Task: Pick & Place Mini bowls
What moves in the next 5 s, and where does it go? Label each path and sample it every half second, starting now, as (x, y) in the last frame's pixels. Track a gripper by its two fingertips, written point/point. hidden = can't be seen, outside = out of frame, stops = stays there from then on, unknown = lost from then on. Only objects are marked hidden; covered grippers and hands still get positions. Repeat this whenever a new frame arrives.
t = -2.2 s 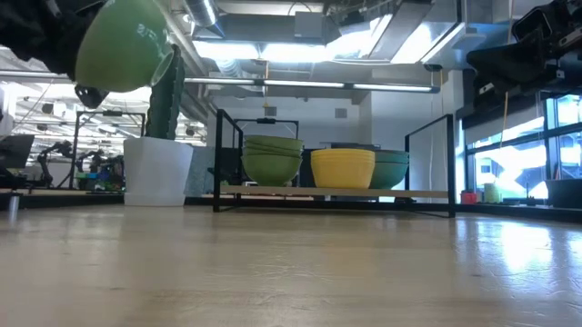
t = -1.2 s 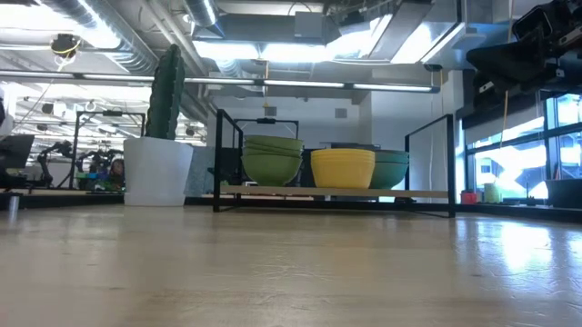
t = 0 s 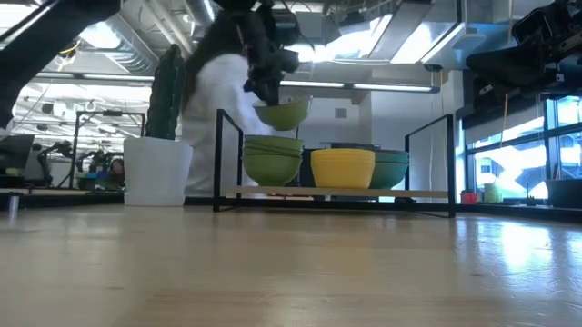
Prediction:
light green mini bowl: (283, 113) (276, 134) (275, 140) (275, 142) (274, 142) (272, 143) stops
robot's left gripper: (274, 112)/(274, 112) (268, 133)/(268, 133) (268, 141)/(268, 141) (265, 143)/(266, 143) (268, 144)/(269, 144) (269, 133)/(273, 132) (271, 126)/(275, 124) (238, 29)/(238, 28) outside (141, 40)/(141, 40) outside
robot's right gripper: (469, 51)/(468, 52) (469, 54)/(468, 55) (469, 55)/(468, 56) (469, 55)/(468, 56) (469, 55)/(468, 56) (469, 54)/(468, 55) (469, 54)/(468, 55) (469, 54)/(468, 55) (469, 54)/(468, 55) (465, 57)/(464, 58) (465, 36)/(464, 36)

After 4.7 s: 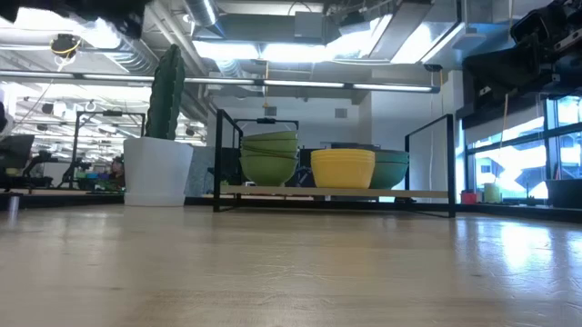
robot's left gripper: (155, 2)/(155, 2) (144, 17)/(144, 17) (129, 12)/(129, 12) (132, 52)/(132, 52) (129, 60)/(129, 60) stops
robot's right gripper: (464, 54)/(464, 55) (466, 26)/(466, 26) (471, 26)/(471, 26) (462, 59)/(462, 59) (463, 65)/(463, 65) (463, 65)/(462, 67) (464, 74)/(462, 76) stops

